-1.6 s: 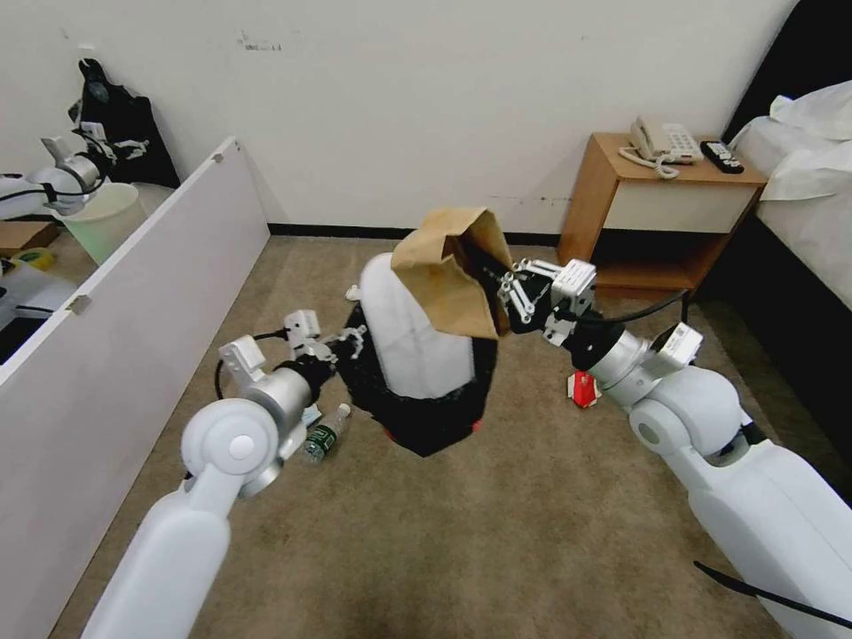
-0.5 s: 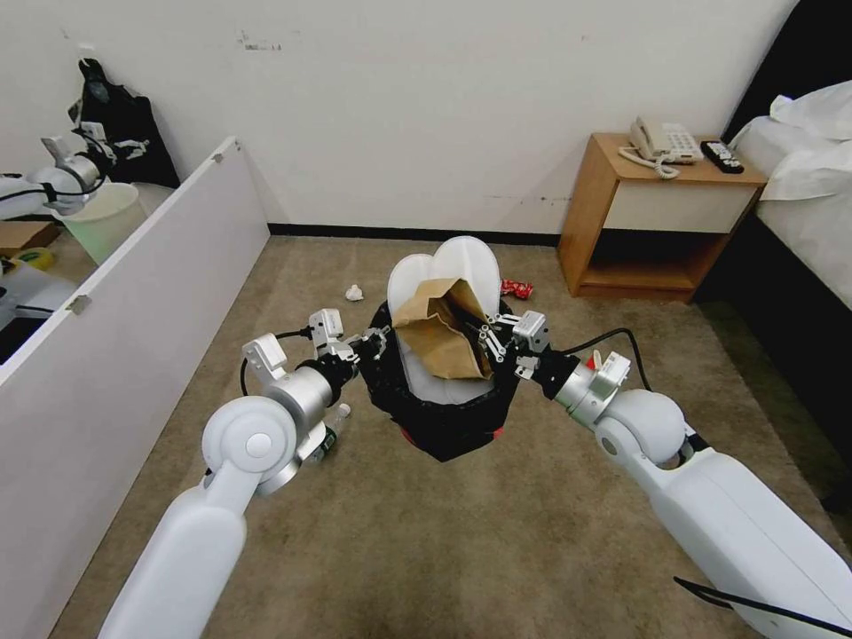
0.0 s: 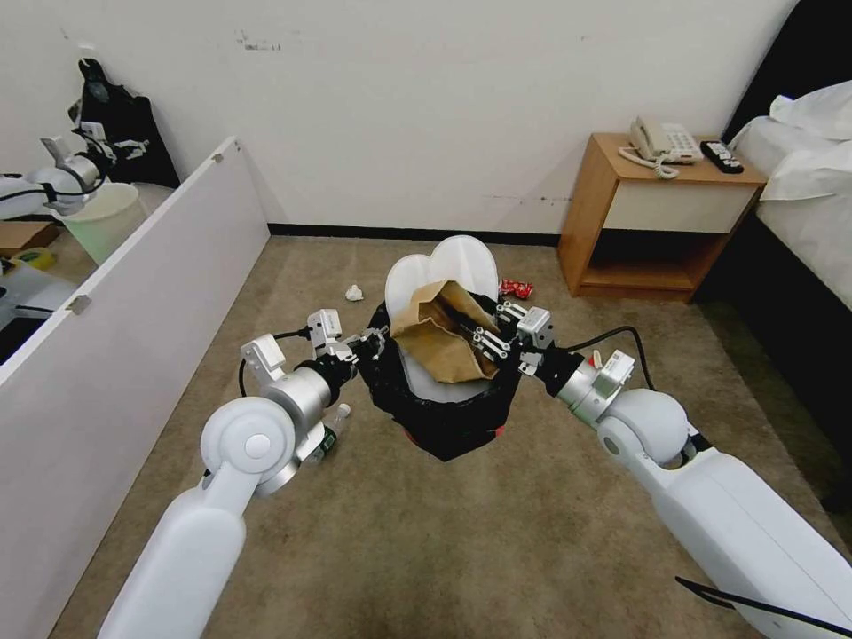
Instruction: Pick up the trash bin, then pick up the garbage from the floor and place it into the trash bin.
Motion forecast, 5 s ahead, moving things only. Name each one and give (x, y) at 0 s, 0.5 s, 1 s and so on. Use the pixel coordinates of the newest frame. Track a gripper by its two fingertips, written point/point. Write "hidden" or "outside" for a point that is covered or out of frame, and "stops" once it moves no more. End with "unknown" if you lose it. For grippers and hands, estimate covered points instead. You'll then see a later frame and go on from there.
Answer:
trash bin with black liner: (441, 373) (439, 372) (437, 372) (430, 369) (394, 344) (356, 322) (341, 309) (338, 304) (336, 300) (334, 295) (333, 292)
brown paper bag: (446, 332) (442, 341) (439, 351) (435, 351) (398, 329) (362, 310) (349, 299) (346, 296) (344, 292) (342, 287) (341, 284)
plastic bottle with green label: (325, 434) (325, 434) (325, 434) (325, 434) (325, 434) (325, 434) (325, 434) (325, 434) (323, 442) (321, 454) (317, 477)
robot's left gripper: (390, 325)/(391, 324) (387, 324)/(389, 323) (383, 323)/(385, 322) (377, 322)/(379, 321) (342, 306)/(344, 305) (305, 283)/(307, 282) (279, 263)/(282, 263) (276, 258)/(278, 257) (270, 247)/(272, 246) stops
robot's right gripper: (469, 295)/(453, 311) (487, 284)/(448, 323) (495, 319)/(459, 361) (497, 288)/(456, 327) (579, 193)/(522, 232) (635, 167)/(570, 198) (704, 176)/(629, 180) (713, 186)/(634, 190) (732, 169)/(648, 172) stops

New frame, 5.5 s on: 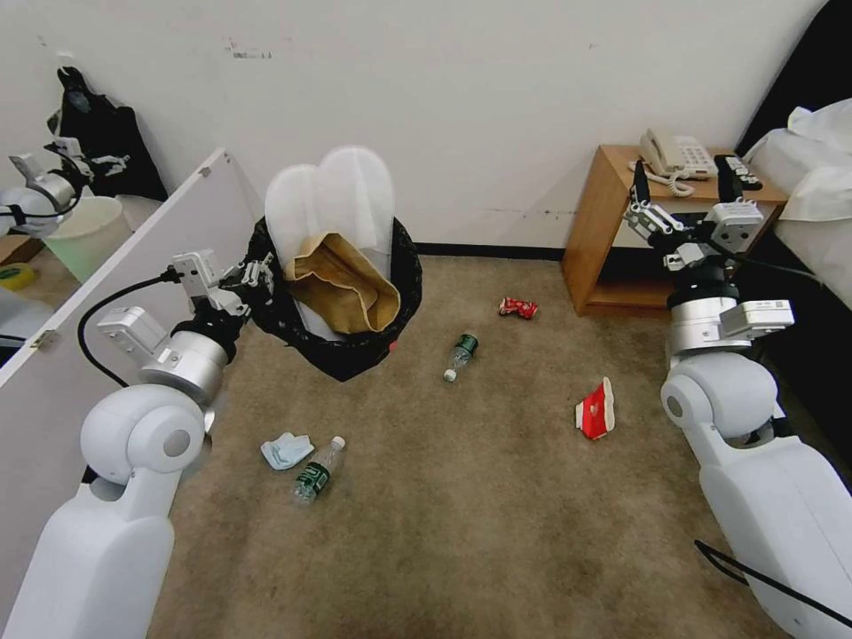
plastic bottle with green label: (317, 473) (313, 499) (311, 511) (310, 524) (310, 528) (313, 526) (332, 519) (353, 512) (361, 509) (381, 505) (400, 501)

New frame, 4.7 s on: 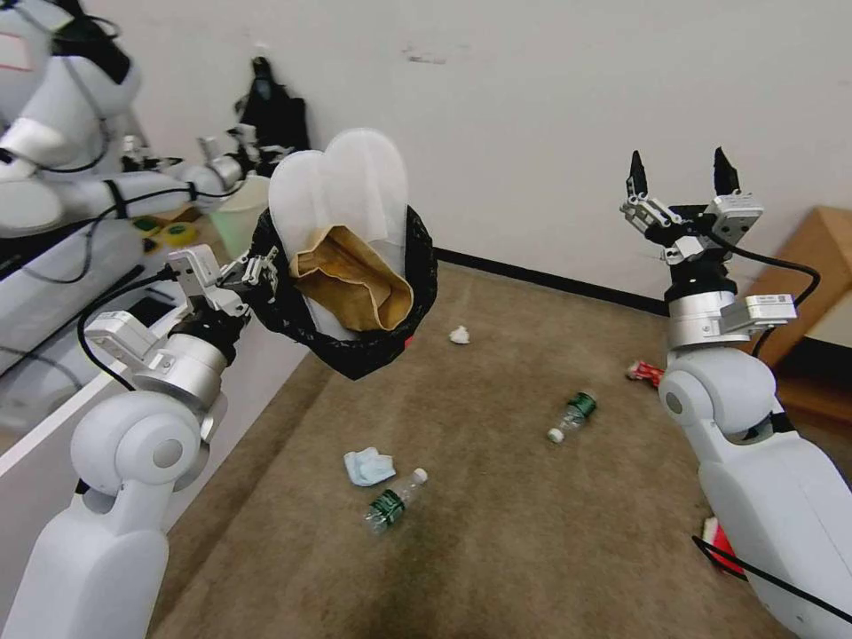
trash bin with black liner: (345, 289) (342, 285) (353, 283) (362, 282) (365, 284) (365, 286) (366, 287) (366, 288) (367, 290) stops
brown paper bag: (351, 280) (347, 277) (358, 275) (368, 275) (370, 277) (371, 279) (371, 280) (371, 282) (373, 284) stops
robot's left gripper: (276, 237)/(278, 237) (273, 235)/(276, 235) (285, 231)/(287, 231) (294, 229)/(297, 229) (300, 235)/(302, 234) (302, 238)/(304, 237) (302, 239)/(304, 238) (302, 241)/(304, 241) (305, 243)/(307, 242) stops
robot's right gripper: (720, 155)/(638, 157) (718, 153)/(636, 155) (592, 217)/(531, 236) (502, 303)/(459, 335) (466, 358)/(438, 400) (433, 386)/(421, 438) (415, 402)/(425, 457) (383, 432)/(410, 482) (378, 464)/(411, 509) (390, 490)/(418, 535) (413, 499)/(438, 545)

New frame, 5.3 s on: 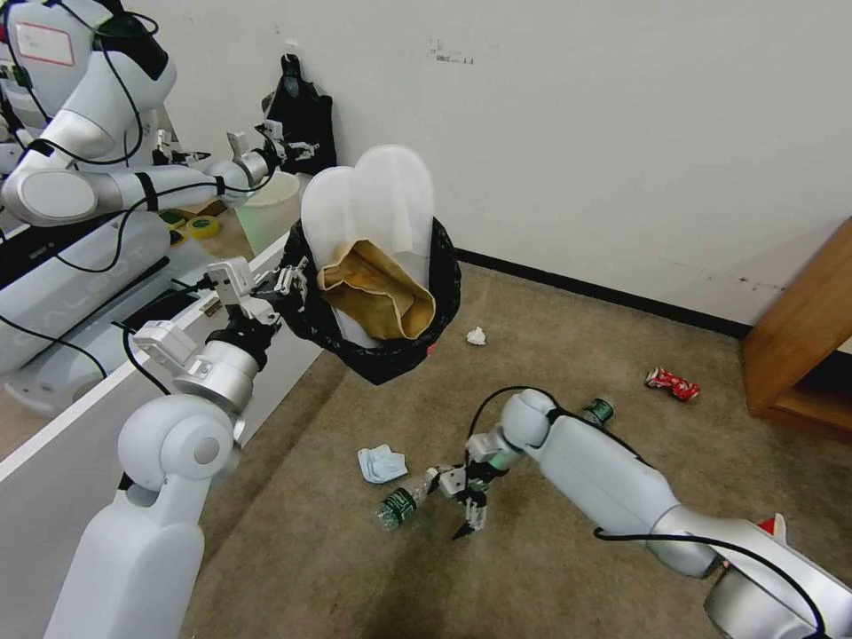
robot's right gripper: (429, 493)/(453, 539) (471, 474)/(493, 519) (469, 467)/(489, 512) (446, 456)/(465, 500) (449, 446)/(463, 491) (449, 436)/(460, 480) (445, 432)/(454, 476) (438, 428)/(446, 472) (433, 428)/(442, 472) (422, 431)/(431, 474) (416, 440)/(424, 484)

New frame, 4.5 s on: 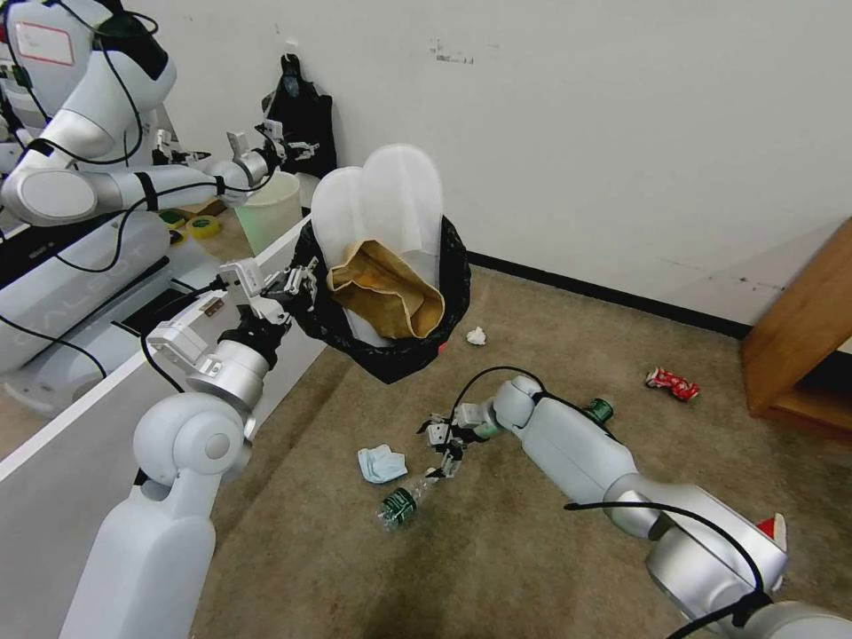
plastic bottle with green label: (405, 501) (402, 499) (399, 497) (397, 495) (396, 495) (395, 495) (395, 495) (395, 494) (396, 490) (396, 485) (402, 471)
robot's right gripper: (422, 431)/(431, 474) (416, 440)/(424, 484) (407, 450)/(417, 494) (407, 454)/(416, 498) (402, 458)/(411, 503) (397, 463)/(407, 507) (395, 469)/(405, 514) (395, 469)/(404, 514) (398, 484)/(403, 512) (398, 491)/(400, 502) (400, 468)/(402, 479)

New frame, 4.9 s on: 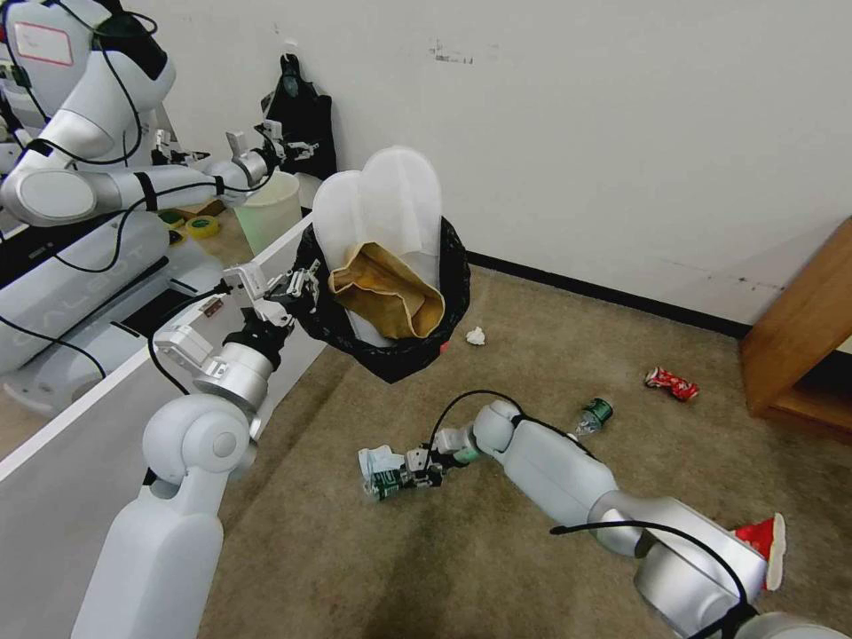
trash bin with black liner: (381, 296) (379, 294) (377, 292) (377, 289) (374, 290) (371, 297) (378, 312) (390, 327) (410, 334) (426, 339) (426, 341)
brown paper bag: (385, 292) (383, 288) (381, 285) (381, 284) (378, 285) (375, 290) (382, 304) (394, 317) (413, 323) (429, 327) (428, 329)
plastic bottle with green label: (397, 482) (423, 429) (449, 375) (487, 327) (502, 294) (520, 250) (529, 214) (524, 194) (475, 233) (429, 272) (419, 290)
robot's left gripper: (319, 250)/(321, 250) (318, 245)/(320, 245) (316, 244)/(318, 243) (316, 242)/(318, 241) (312, 243)/(314, 243) (311, 251)/(313, 250) (317, 269)/(318, 269) (339, 289)/(341, 288) (366, 296)/(367, 296) (372, 293)/(374, 292) (372, 292)/(373, 292)
robot's right gripper: (400, 475)/(402, 486) (404, 428)/(405, 439) (446, 376)/(444, 387) (490, 323)/(485, 334) (507, 293)/(500, 303) (522, 252)/(513, 262) (537, 208)/(528, 219) (523, 193)/(513, 205) (468, 224)/(459, 238) (428, 281)/(422, 296) (418, 308)/(412, 322)

